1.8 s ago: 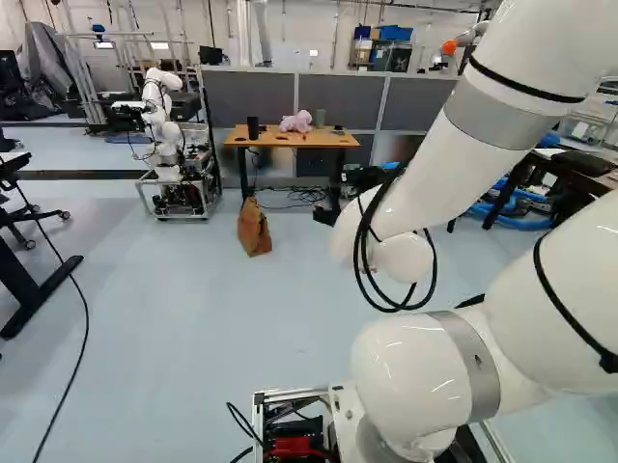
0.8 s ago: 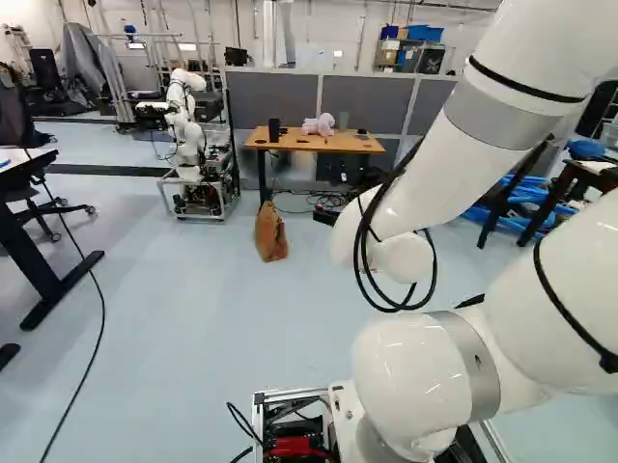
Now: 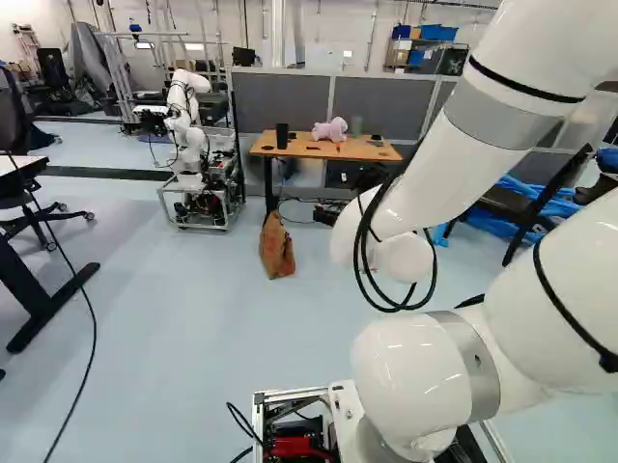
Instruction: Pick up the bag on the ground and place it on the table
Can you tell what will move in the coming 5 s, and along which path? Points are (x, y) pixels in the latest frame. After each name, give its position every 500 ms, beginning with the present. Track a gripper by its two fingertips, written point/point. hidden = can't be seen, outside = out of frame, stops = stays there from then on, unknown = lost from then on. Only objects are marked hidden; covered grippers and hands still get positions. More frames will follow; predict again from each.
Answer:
brown paper bag: (276, 247) (278, 259) (280, 272) (284, 285) (289, 299) (294, 310) stops
robot's right gripper: (320, 208)/(362, 206) (320, 208)/(362, 206) (320, 208)/(362, 206) (320, 208)/(362, 206) (320, 208)/(362, 206) (320, 208)/(362, 206) (317, 204)/(358, 203) (311, 199)/(350, 197) (303, 202)/(339, 200) (294, 208)/(329, 205) (286, 218)/(320, 214)

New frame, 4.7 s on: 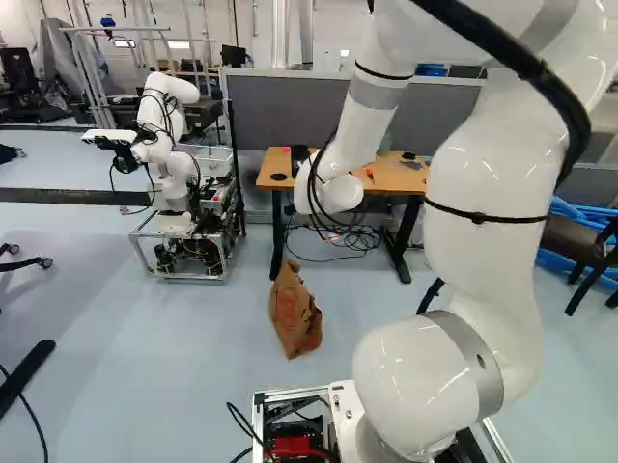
robot's right gripper: (290, 212)/(325, 208) (285, 222)/(318, 217) (285, 231)/(317, 226) (285, 239)/(317, 235) (286, 248)/(316, 243) (286, 255)/(316, 250) (286, 260)/(315, 255) (286, 267)/(315, 262) (287, 274)/(315, 269) (288, 281)/(315, 276) (288, 286)/(315, 281)

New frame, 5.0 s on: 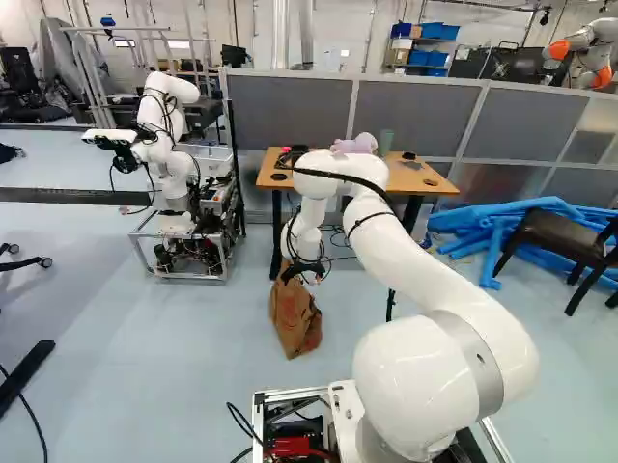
brown paper bag: (295, 312) (295, 312) (295, 313) (295, 314) (298, 313) (301, 312) (303, 310) (303, 304) (303, 298) (303, 293) (303, 288)
robot's right gripper: (288, 286)/(315, 281) (288, 292)/(315, 287) (288, 297)/(314, 292) (288, 301)/(314, 296) (297, 302)/(305, 300) (300, 300)/(301, 300) (301, 295)/(301, 295) (301, 290)/(302, 290) (301, 285)/(302, 285) (301, 279)/(302, 279) (301, 274)/(302, 274)

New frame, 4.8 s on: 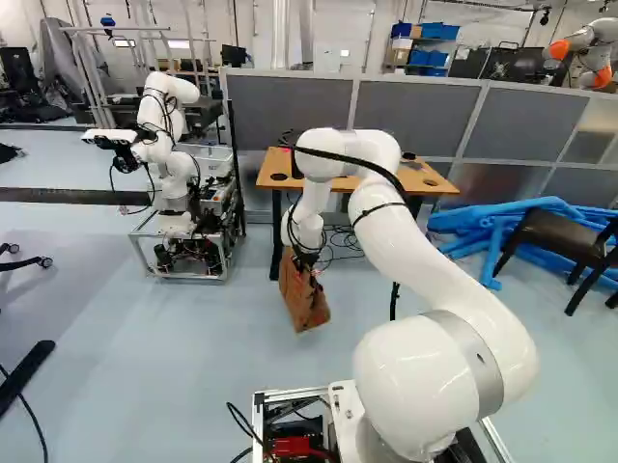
brown paper bag: (303, 290) (304, 284) (304, 278) (304, 272) (304, 265) (304, 258) (305, 252) (306, 249) (308, 247) (310, 243) (312, 240)
robot's right gripper: (301, 276)/(302, 276) (302, 270)/(303, 270) (302, 264)/(303, 264) (302, 258)/(303, 258) (302, 251)/(303, 251) (303, 245)/(304, 245) (303, 238)/(304, 238) (304, 235)/(305, 235) (306, 234)/(308, 234) (309, 233)/(310, 233) (310, 227)/(311, 227)

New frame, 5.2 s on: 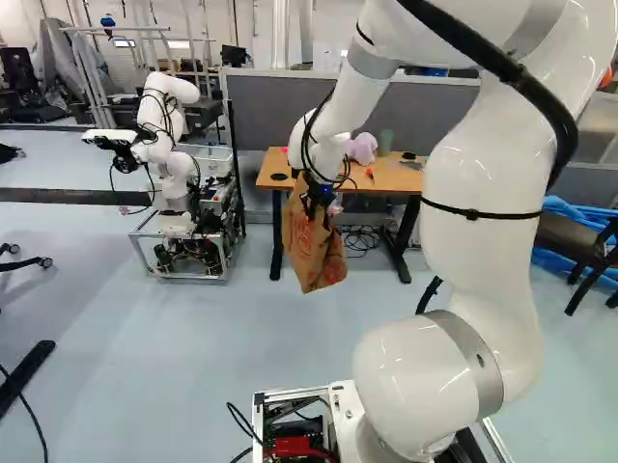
brown paper bag: (312, 237) (313, 228) (315, 220) (316, 213) (318, 206) (320, 199) (322, 191) (323, 184) (325, 176) stops
robot's right gripper: (310, 224)/(311, 224) (311, 215)/(312, 215) (312, 208)/(313, 208) (313, 201)/(315, 201) (315, 194)/(316, 194) (316, 187)/(317, 187) (318, 179)/(319, 179) (319, 170)/(320, 170) (321, 162)/(322, 162) stops

